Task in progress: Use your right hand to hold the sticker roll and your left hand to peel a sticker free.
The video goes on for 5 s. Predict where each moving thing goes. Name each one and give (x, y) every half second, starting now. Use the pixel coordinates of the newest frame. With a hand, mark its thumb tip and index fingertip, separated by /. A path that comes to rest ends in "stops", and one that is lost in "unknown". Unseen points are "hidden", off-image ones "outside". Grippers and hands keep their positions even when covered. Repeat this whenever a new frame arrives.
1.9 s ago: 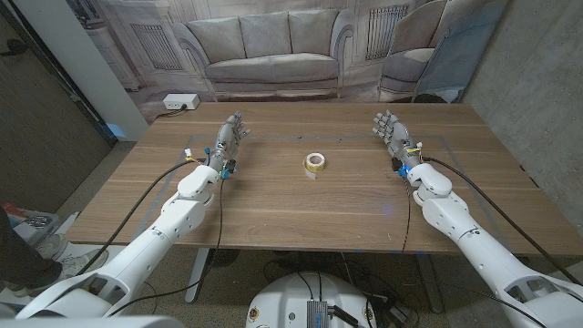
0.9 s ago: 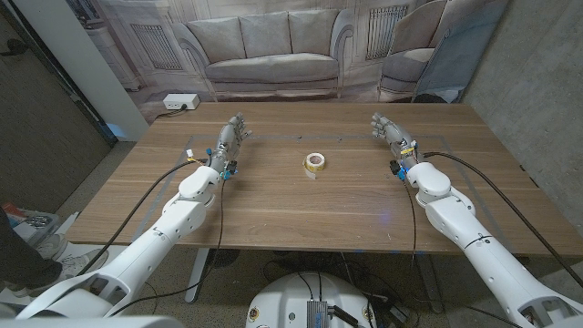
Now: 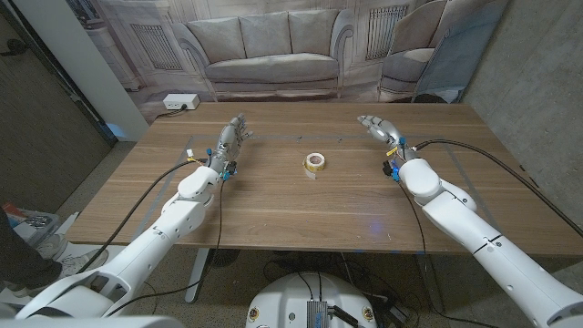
right robot hand: (363, 123)/(358, 118) (355, 124)/(351, 120) (346, 126)/(346, 120) (337, 128)/(343, 119) (330, 131)/(339, 120) (323, 135)/(335, 122) (318, 139)/(331, 126) (313, 143)/(327, 129) (306, 150)/(320, 134) (300, 154)/(316, 140) (296, 159)/(312, 145)

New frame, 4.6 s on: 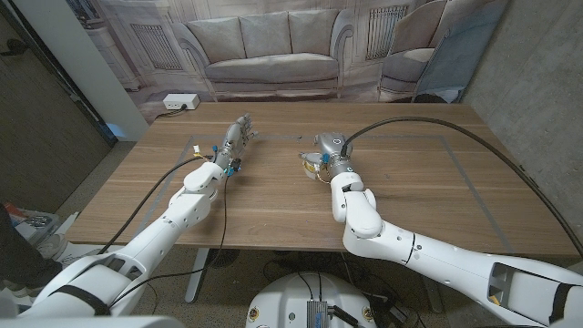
right robot hand: (299, 155)/(315, 141) (296, 159)/(311, 146) (294, 162)/(309, 150) (294, 165)/(310, 152) (297, 166)/(311, 154) (297, 168)/(309, 155) (294, 168)/(305, 156) (293, 167)/(304, 156) (294, 168)/(304, 156) (302, 167)/(307, 155) (306, 168)/(309, 154)

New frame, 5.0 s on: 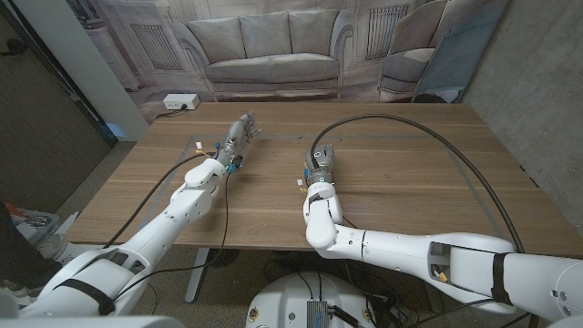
yellow sticker roll: (314, 162) (313, 161) (313, 157) (315, 149) (316, 145) (317, 141) (317, 138) (319, 136) stops
left robot hand: (261, 130)/(253, 112) (263, 130)/(256, 111) (266, 130)/(260, 111) (272, 117)/(267, 108) (280, 125)/(280, 109) (290, 128)/(291, 108) (292, 131)/(297, 110) (302, 137)/(302, 115) (301, 137)/(302, 121) (304, 136)/(304, 123) (309, 134)/(308, 122)
right robot hand: (306, 168)/(309, 154) (306, 166)/(308, 153) (307, 163)/(309, 149) (309, 156)/(311, 141) (310, 152)/(312, 138) (311, 149)/(313, 134) (311, 146)/(313, 130) (313, 143)/(316, 128) (316, 140)/(320, 126) stops

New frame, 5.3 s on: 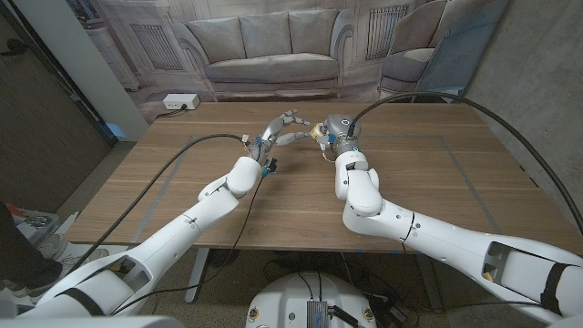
robot's left hand: (309, 130) (312, 130) (315, 132) (317, 130) (318, 130) (316, 124) (311, 122) (310, 122) (315, 123) stops

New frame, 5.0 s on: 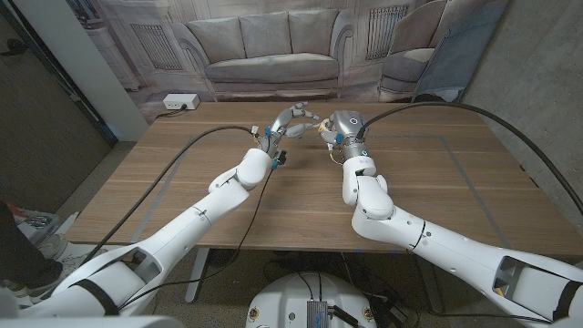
round white sticker: (316, 126) (317, 126) (318, 125) (321, 124) (324, 123) (326, 121) (326, 120) (326, 119) (324, 118) (317, 116) (308, 111)
left robot hand: (314, 126)/(320, 118) (316, 126)/(320, 120) (316, 126)/(323, 119) (319, 126)/(325, 118) (321, 125)/(327, 118) (324, 123)/(328, 116) (324, 122)/(326, 116) (323, 121)/(324, 117) (320, 120)/(321, 116) (315, 118)/(314, 114) (306, 113)/(303, 110)

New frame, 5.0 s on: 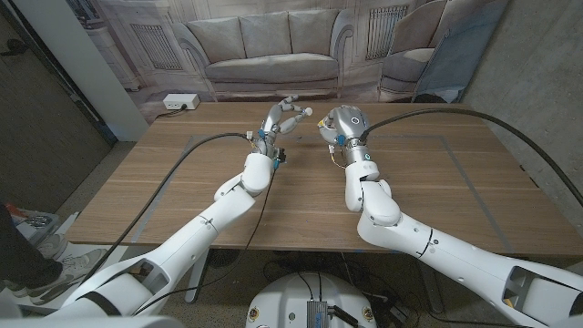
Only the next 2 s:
round white sticker: (308, 111) (300, 108) (293, 106) (287, 105) (281, 104)
left robot hand: (306, 113)/(303, 110) (298, 110)/(295, 107) (291, 109)/(289, 106) (286, 108)/(283, 104) (280, 107)/(277, 103)

